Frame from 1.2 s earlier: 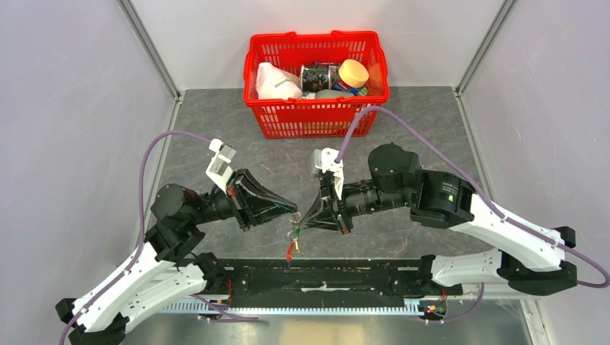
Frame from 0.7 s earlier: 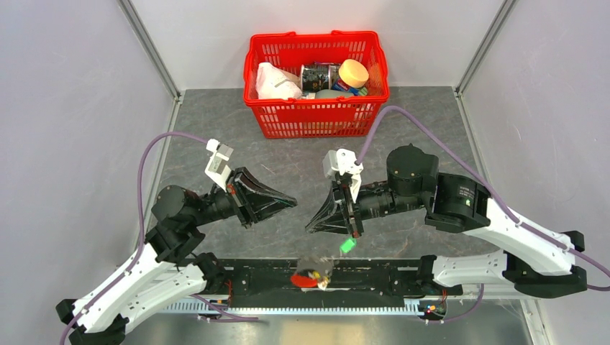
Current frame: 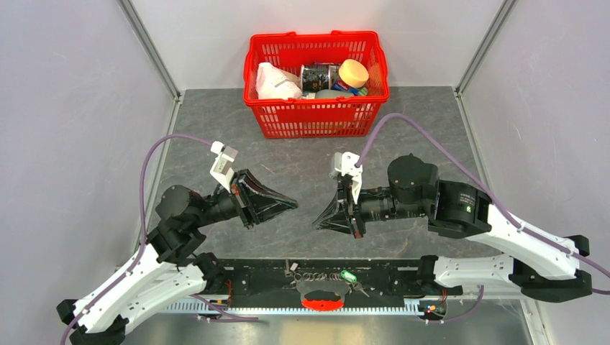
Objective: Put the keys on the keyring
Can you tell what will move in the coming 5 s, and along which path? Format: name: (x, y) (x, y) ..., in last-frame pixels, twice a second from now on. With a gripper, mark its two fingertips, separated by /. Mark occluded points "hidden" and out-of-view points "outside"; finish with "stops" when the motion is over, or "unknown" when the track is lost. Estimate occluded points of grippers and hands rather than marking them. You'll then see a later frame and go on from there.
red-handled keyring holder with keys: (322, 292) (322, 292) (322, 292) (322, 292) (321, 293) (320, 280) (312, 224) (321, 204) (324, 199) (322, 202) (323, 204)
robot's left gripper: (298, 202)/(298, 202) (296, 205)/(297, 207) (292, 206)/(295, 216) (288, 208)/(292, 217) (289, 208)/(292, 218) (289, 208)/(292, 218) (289, 206)/(293, 216) (288, 204)/(292, 213) (285, 202)/(290, 211) stops
robot's right gripper: (313, 224)/(313, 224) (325, 254)/(331, 244) (319, 273)/(331, 262) (316, 280)/(328, 270) (320, 282)/(326, 278) (325, 266)/(325, 266) (326, 217)/(326, 217) (337, 181)/(337, 181) (328, 185)/(328, 185) (321, 192)/(325, 190) (316, 166)/(341, 158)

